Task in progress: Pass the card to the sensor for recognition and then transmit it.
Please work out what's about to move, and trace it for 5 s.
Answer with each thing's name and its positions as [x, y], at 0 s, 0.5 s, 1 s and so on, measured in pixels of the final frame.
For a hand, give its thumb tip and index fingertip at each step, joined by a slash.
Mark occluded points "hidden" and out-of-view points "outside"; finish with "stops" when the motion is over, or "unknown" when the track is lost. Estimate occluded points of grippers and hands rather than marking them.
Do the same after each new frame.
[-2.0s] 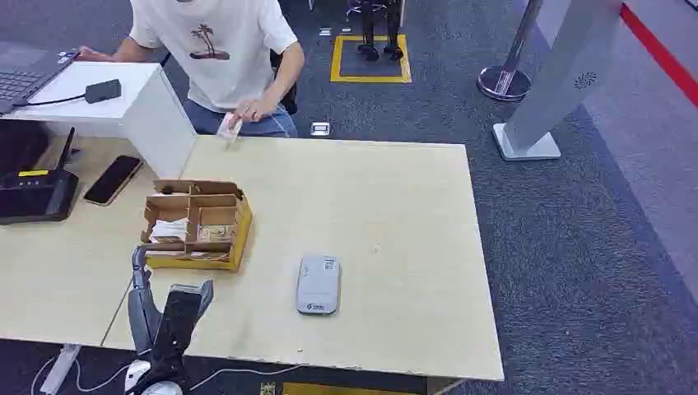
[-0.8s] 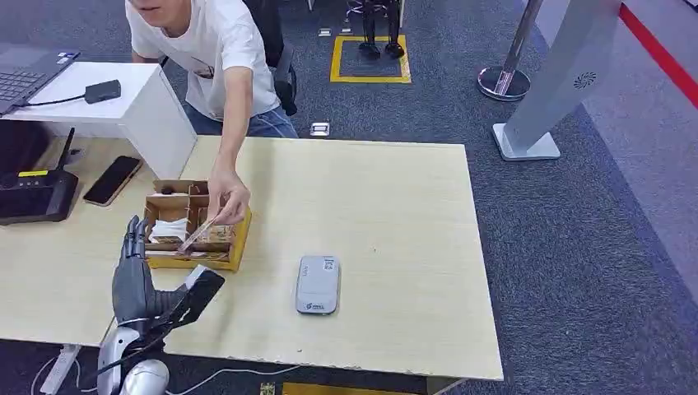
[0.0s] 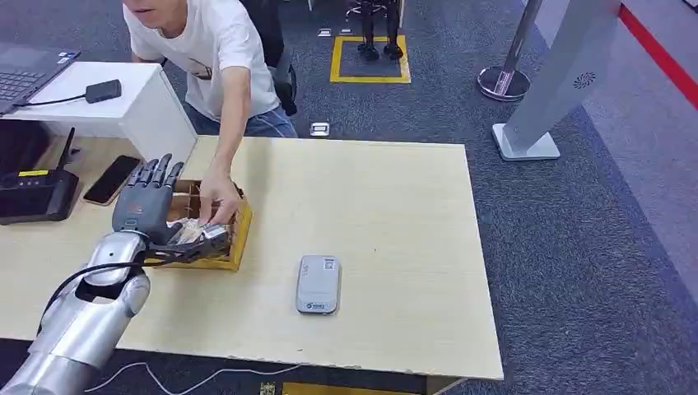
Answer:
small printed card: [190, 232] [244, 151] [213, 187] [219, 180] [216, 169] [214, 163] [235, 161] hidden hidden [190, 273] [187, 289]
robot hand: [181, 225]/[181, 164] [204, 202]/[209, 141] [209, 204]/[216, 139] [215, 187]/[217, 157] [216, 173]/[216, 157] [216, 168]/[216, 152] [239, 170]/[243, 154] [264, 184]/[268, 166] [239, 224]/[238, 210] [192, 279]/[189, 268] [189, 293]/[186, 283]
human hand on the right: [203, 222]/[213, 224] [260, 136]/[266, 143] [221, 171]/[227, 179] [228, 171]/[234, 179] [241, 145]/[241, 153] [243, 146]/[240, 155] stops

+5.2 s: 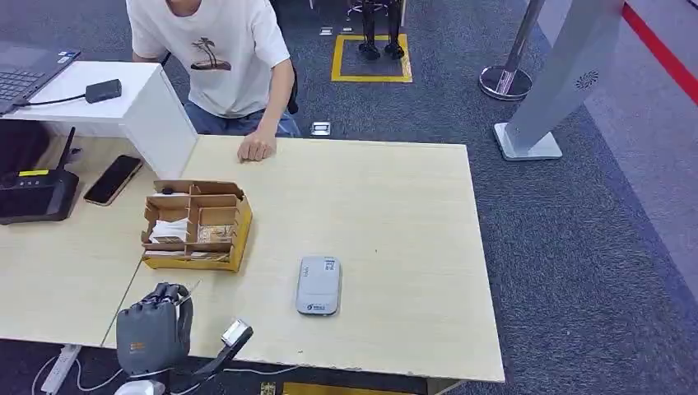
small printed card: [185, 295] [208, 262] [240, 242] [256, 245] [277, 249] [300, 250] [315, 262] [311, 270] [307, 277] [304, 281] [302, 279]
robot hand: [188, 299]/[184, 289] [209, 268]/[206, 256] [242, 247]/[239, 236] [260, 250]/[256, 238] [282, 254]/[280, 242] [304, 256]/[305, 241] [319, 267]/[323, 251] [317, 275]/[321, 259] [315, 282]/[320, 267] [312, 286]/[317, 271] [306, 284]/[311, 269]
human hand on the right: [241, 151]/[240, 159] [241, 151]/[240, 160] [240, 152]/[238, 160] [241, 178]/[245, 195] [243, 198]/[251, 220] [239, 192]/[248, 213] [224, 178]/[233, 193] [214, 180]/[224, 193] [203, 182]/[215, 193] [197, 183]/[209, 193] [197, 183]/[209, 193]

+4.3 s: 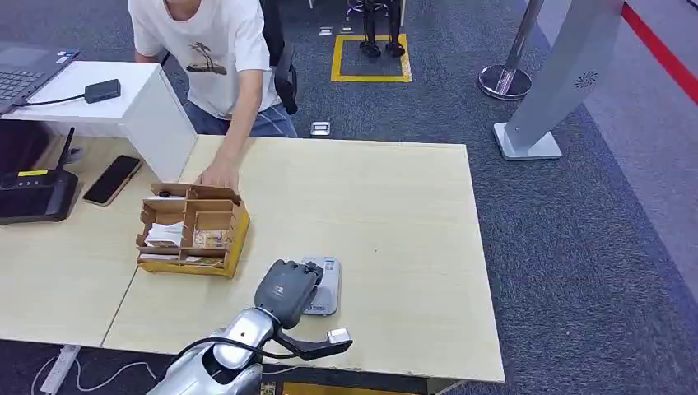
small printed card: [305, 282] [303, 280] [300, 278] [273, 267] [229, 250] [185, 234] [180, 220] [184, 207] [193, 192] [219, 170] [229, 160]
robot hand: [314, 287]/[320, 272] [308, 285]/[314, 269] [302, 283]/[308, 267] [270, 272]/[272, 257] [221, 255]/[217, 241] [171, 238]/[162, 226] [164, 225]/[154, 212] [168, 213]/[157, 199] [174, 203]/[160, 186] [185, 195]/[157, 173] [185, 197]/[155, 171]
human hand on the right: [197, 183]/[209, 193] [197, 183]/[209, 193] [197, 183]/[209, 193] [195, 188]/[208, 198] [192, 195]/[206, 206] [188, 202]/[204, 214] [194, 196]/[208, 207] [203, 186]/[212, 195] [213, 175]/[219, 181] [229, 154]/[236, 159] [233, 144]/[239, 150]

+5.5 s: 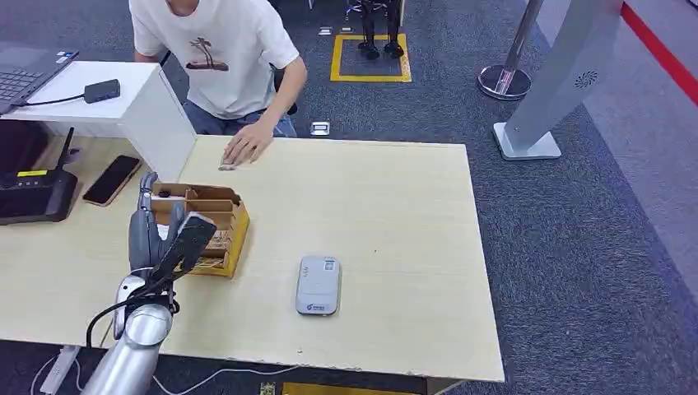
robot hand: [180, 202]/[154, 175] [183, 230]/[176, 163] [146, 197]/[158, 134] [158, 197]/[169, 135] [169, 197]/[179, 135] [191, 211]/[196, 147] [200, 234]/[190, 171] [153, 167]/[162, 107] [159, 159]/[164, 108] [176, 169]/[180, 113] [188, 170]/[200, 107]

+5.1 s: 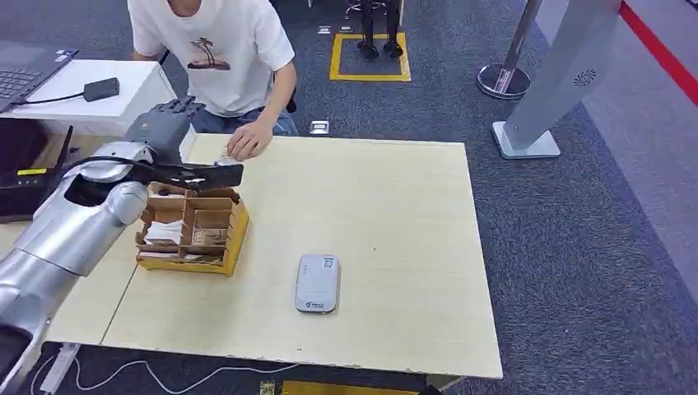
robot hand: [191, 170]/[204, 106] [196, 197]/[210, 132] [202, 223]/[216, 159] [195, 256]/[200, 192] [174, 295]/[164, 233] [168, 312]/[157, 250] [168, 304]/[164, 241] [168, 296]/[171, 232] [170, 277]/[173, 228] [170, 260]/[174, 227] [169, 262]/[173, 221]

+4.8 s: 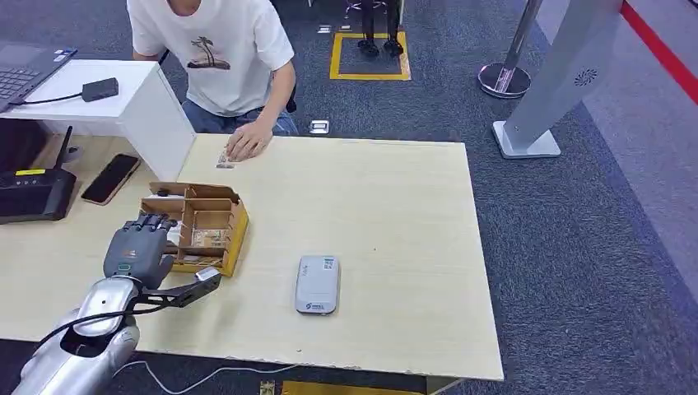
robot hand: [171, 258]/[176, 223] [165, 268]/[170, 219] [158, 279]/[165, 216] [153, 283]/[161, 220] [148, 284]/[155, 222] [144, 273]/[145, 211] [149, 272]/[146, 208] [151, 272]/[149, 213] [147, 261]/[149, 204] [145, 245]/[150, 187] [171, 237]/[179, 180]

